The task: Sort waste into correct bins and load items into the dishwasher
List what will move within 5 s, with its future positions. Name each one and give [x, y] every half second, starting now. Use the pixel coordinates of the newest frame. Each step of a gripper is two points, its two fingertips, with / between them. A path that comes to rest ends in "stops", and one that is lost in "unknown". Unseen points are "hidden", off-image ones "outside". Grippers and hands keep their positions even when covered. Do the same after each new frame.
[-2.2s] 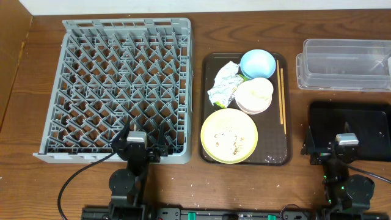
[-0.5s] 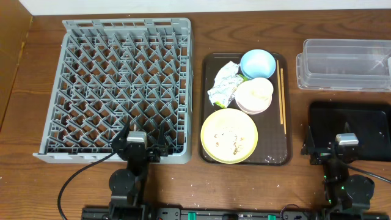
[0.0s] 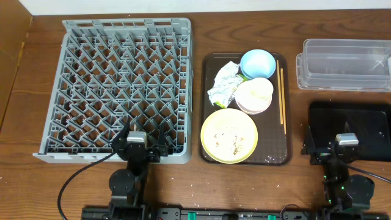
left gripper: [127, 124]/[162, 125] [127, 124]/[162, 125] [127, 124]/[162, 125] [136, 124]/[168, 131] [151, 124]/[179, 139] [166, 125]/[190, 148] [178, 110]/[190, 125] [189, 92]/[190, 99] [194, 74]/[194, 93] [205, 51]/[206, 75] [216, 53]/[216, 74]

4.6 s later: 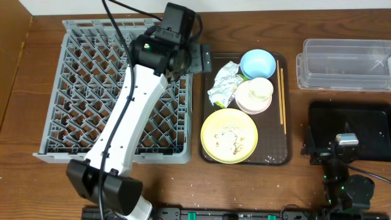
crumpled white napkin: [224, 83] [224, 83] [224, 83] [224, 83] [224, 83] [224, 83] [224, 83] [224, 83] [223, 84] [221, 86] [223, 75]
left gripper: [208, 46]/[208, 70] [218, 55]/[218, 75] [219, 59]/[219, 78] [161, 56]/[163, 72] [99, 63]/[104, 72] [89, 67]/[95, 75] stops
right gripper: [309, 126]/[346, 123] [309, 126]/[346, 123] [309, 126]/[346, 123] [306, 126]/[344, 121] [312, 127]/[341, 115] [313, 107]/[317, 85] [247, 78]/[236, 56] [202, 82]/[209, 72] [210, 84]/[229, 78] [220, 85]/[230, 82] [224, 71]/[229, 70]

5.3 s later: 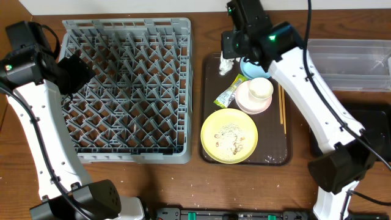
crumpled white napkin: [227, 62] [221, 82] [221, 82] [221, 82] [221, 82] [262, 50] [314, 38] [337, 55] [335, 66] stops
right gripper: [226, 56]/[231, 56] [235, 54]/[239, 53] [255, 50]/[264, 46] [213, 81]/[232, 76] [217, 86]/[228, 83] [263, 47]/[266, 44] [318, 31]/[317, 26] [342, 41]/[328, 29] [289, 57]/[281, 42] [212, 80]/[238, 77] [216, 89]/[245, 88]

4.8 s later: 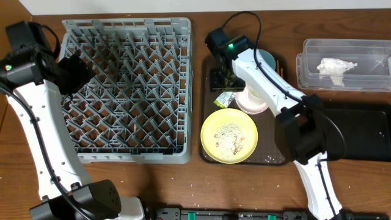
yellow-green snack wrapper: [230, 91] [230, 91] [230, 91] [230, 91] [228, 90] [226, 81] [224, 61] [317, 50] [342, 63] [343, 67] [343, 67]
cream cup: [260, 89] [260, 89] [262, 89] [269, 90] hidden hidden [271, 90] stops
pink bowl: [253, 97] [253, 97] [255, 97] [263, 98] stops
right gripper: [214, 90]/[242, 89] [220, 87]/[249, 87] [214, 91]/[241, 90] [224, 92]/[249, 92] [225, 92]/[238, 91] [224, 84]/[230, 83] [221, 64]/[227, 65] [318, 50]/[317, 46] [343, 54]/[316, 31] [282, 69]/[297, 64] [245, 89]/[274, 85]

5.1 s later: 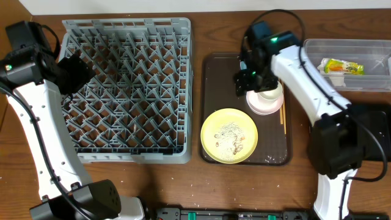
cream cup: [271, 90] [271, 90] [259, 80] [224, 56] [133, 51] [116, 85] [120, 87] [135, 90] [144, 93] stops
right gripper: [239, 94]/[269, 89] [247, 94]/[275, 88] [242, 86]/[266, 80] [221, 59]/[237, 56] [142, 57]/[136, 50] [122, 86]/[117, 80] [130, 85]/[125, 78] [155, 71]/[148, 61] [165, 69]/[159, 56] [156, 86]/[153, 69] [148, 95]/[144, 78]

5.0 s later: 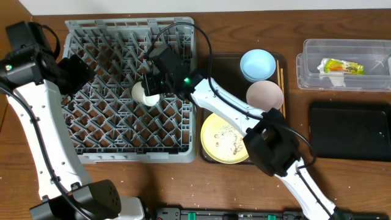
right gripper: [148, 95]/[144, 78] [149, 97]/[146, 79] [148, 101]/[146, 81] [146, 104]/[143, 84] [139, 103]/[135, 84] [143, 98]/[138, 79] [139, 103]/[135, 84] [140, 101]/[135, 82] [171, 82]/[168, 64] [197, 92]/[202, 80] [222, 101]/[236, 95]

